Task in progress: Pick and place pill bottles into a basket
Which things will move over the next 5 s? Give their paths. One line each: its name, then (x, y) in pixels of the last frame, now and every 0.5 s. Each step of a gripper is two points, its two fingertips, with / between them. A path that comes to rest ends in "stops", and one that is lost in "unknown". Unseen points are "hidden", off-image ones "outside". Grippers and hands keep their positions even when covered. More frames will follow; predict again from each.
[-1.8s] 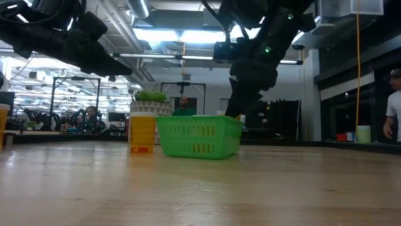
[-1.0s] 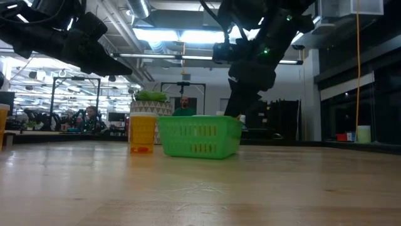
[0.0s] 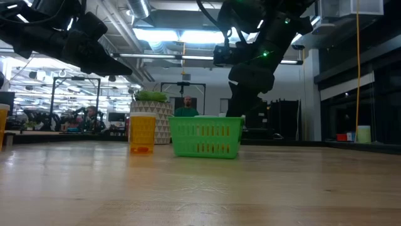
robot's left gripper: (131, 73)/(131, 73) (131, 73)/(131, 73) (131, 73)/(131, 73) (131, 73)/(131, 73) (131, 73)/(131, 73) (132, 75)/(131, 75) (130, 73)/(129, 72) (121, 62)/(118, 60) (120, 52)/(111, 45) (123, 75)/(117, 73) (123, 102)/(119, 108)
robot's right gripper: (226, 124)/(229, 121) (226, 124)/(228, 121) (226, 124)/(228, 121) (225, 125)/(229, 121) (224, 122)/(228, 119) (209, 65)/(212, 68) (230, 47)/(234, 54) (236, 55)/(240, 61) (236, 55)/(240, 61) (237, 59)/(241, 65) (238, 60)/(241, 67)

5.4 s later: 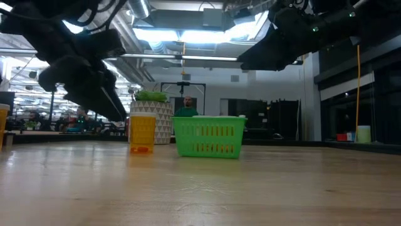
orange pill bottle with white cap: (142, 133) (144, 133) (145, 133) (145, 133) (145, 133) (149, 127) (160, 106) (174, 77) (192, 77) (206, 93) (214, 102)
robot's left gripper: (125, 117)/(120, 121) (137, 127)/(133, 130) (147, 120)/(143, 122) (147, 120)/(143, 122) (147, 120)/(143, 122) (148, 119)/(144, 121) (160, 87)/(155, 89) (172, 52)/(166, 49) (189, 68)/(186, 64) (208, 74)/(206, 69) (212, 93)/(210, 92)

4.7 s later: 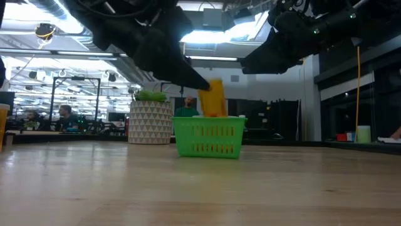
orange pill bottle with white cap: (212, 100) (214, 104) (216, 113) (217, 113) (219, 112) (220, 111) (222, 112) (224, 120) (226, 128) (227, 133) (228, 133)
robot's left gripper: (210, 90)/(208, 88) (212, 93)/(210, 92) (215, 103)/(212, 104) (216, 102)/(214, 102) (217, 102)/(215, 102) (217, 102)/(215, 102) (218, 101)/(215, 102) (224, 119)/(221, 124) stops

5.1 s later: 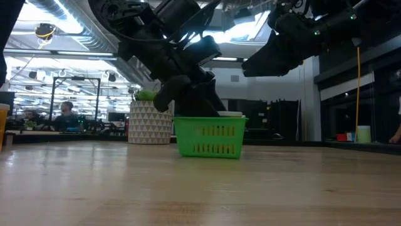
robot's left gripper: (227, 118)/(222, 125) (227, 116)/(222, 125) (226, 115)/(222, 125) (226, 115)/(222, 125) (228, 110)/(224, 122) (231, 106)/(227, 119) (233, 100)/(228, 115) (218, 50)/(213, 61) (157, 12)/(148, 12) (82, 34)/(64, 23) (32, 41)/(7, 25)

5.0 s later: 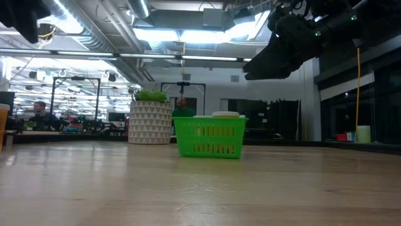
orange pill bottle with white cap: (1, 128) (1, 128) (1, 128) (1, 128) (1, 128) (1, 128) (2, 129) (3, 129) (4, 129) (8, 123) (31, 91)
robot's left gripper: (32, 41)/(7, 25) outside outside outside outside outside outside (8, 110)/outside (4, 111)/outside (5, 110)/outside (45, 77)/(35, 79)

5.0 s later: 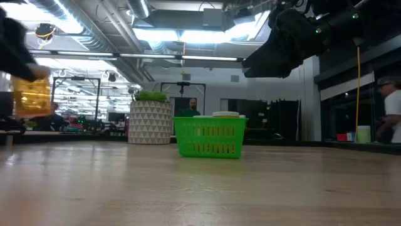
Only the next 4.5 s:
orange pill bottle with white cap: (31, 91) (100, 72) (153, 59) (172, 45) (184, 67) (195, 89) (197, 98) (198, 107) (199, 116) (198, 117)
robot's left gripper: (45, 77)/(35, 79) (110, 60)/(101, 63) (162, 48)/(152, 48) (178, 36)/(168, 34) (189, 44)/(180, 40) (203, 77)/(194, 79) (203, 87)/(196, 91) (205, 92)/(197, 97) (206, 101)/(198, 107) (205, 102)/(197, 108)
robot's right gripper: (242, 65)/(244, 75) (242, 65)/(244, 75) (241, 64)/(244, 74) (241, 55)/(242, 66) stops

